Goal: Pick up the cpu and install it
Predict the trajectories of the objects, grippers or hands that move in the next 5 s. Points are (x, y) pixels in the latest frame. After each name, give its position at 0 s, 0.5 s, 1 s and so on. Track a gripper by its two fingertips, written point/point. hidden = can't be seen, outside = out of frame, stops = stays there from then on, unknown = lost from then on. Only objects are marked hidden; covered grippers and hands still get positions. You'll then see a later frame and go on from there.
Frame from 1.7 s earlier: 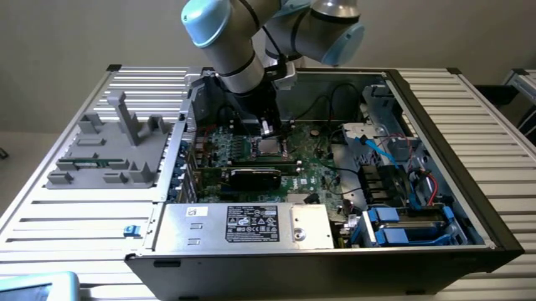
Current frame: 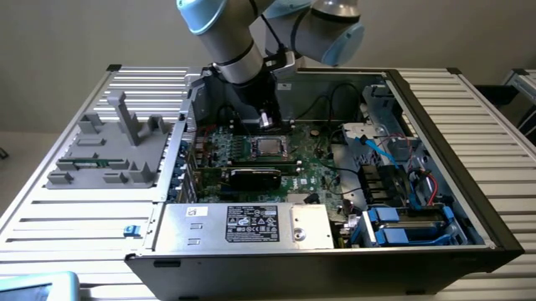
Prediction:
gripper: (282, 133)/(282, 132) (282, 127)/(282, 126) (282, 123)/(282, 122) (280, 123)/(280, 123) (280, 124)/(280, 123) (275, 125)/(275, 124) (273, 124)/(273, 124) (276, 120)/(276, 119) (278, 117)/(278, 117) (279, 118)/(279, 117) (282, 121)/(282, 121)

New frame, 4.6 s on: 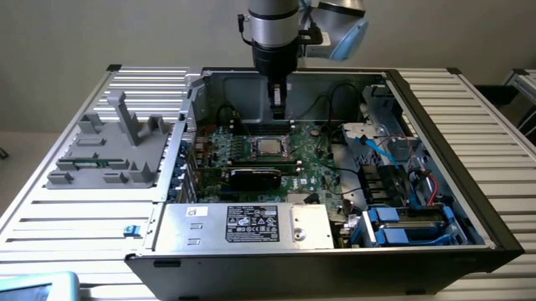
gripper: (279, 118)/(279, 118) (283, 122)/(283, 121) (294, 122)/(294, 122) (303, 123)/(303, 122) (312, 123)/(312, 122) (321, 124)/(321, 123) (321, 125)/(321, 125) (320, 128)/(320, 128) (319, 131)/(319, 130) stops

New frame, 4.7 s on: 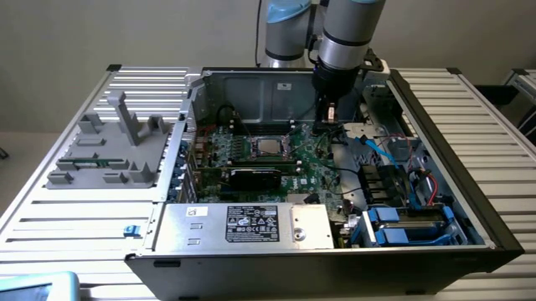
metal CPU socket retention bracket: (296, 138) (296, 138) (295, 137) (294, 136) (288, 138) (282, 140) (276, 143) (271, 145) stops
gripper: (318, 133)/(318, 132) (316, 133)/(316, 133) (314, 134)/(314, 133) (309, 133)/(309, 132) (303, 131)/(303, 131) (295, 130)/(295, 130) (288, 130)/(288, 130) (281, 131)/(281, 130) (272, 131)/(272, 131) (263, 133)/(263, 132) (258, 134)/(258, 134)

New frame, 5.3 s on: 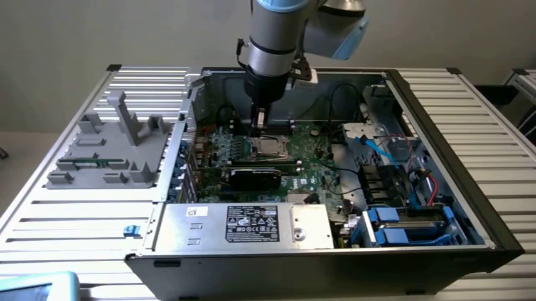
gripper: (255, 136)/(255, 135) (255, 138)/(255, 138) (255, 140)/(255, 139) (254, 141)/(254, 141) (255, 143)/(255, 143) (255, 146)/(255, 145) stops

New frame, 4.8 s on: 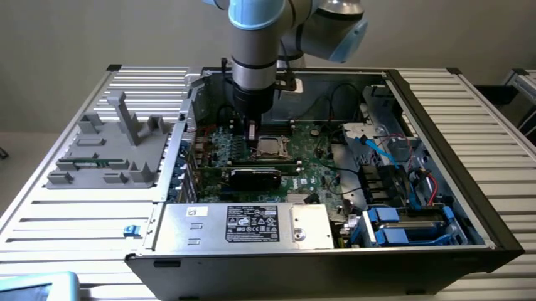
gripper: (252, 148)/(252, 147) (250, 148)/(250, 147) (247, 145)/(247, 145) (245, 141)/(245, 141) (244, 138)/(244, 138) (244, 133)/(244, 133) (243, 127)/(243, 126) (241, 121)/(241, 121) (239, 117)/(239, 116) (238, 112)/(238, 112) (238, 108)/(238, 108)

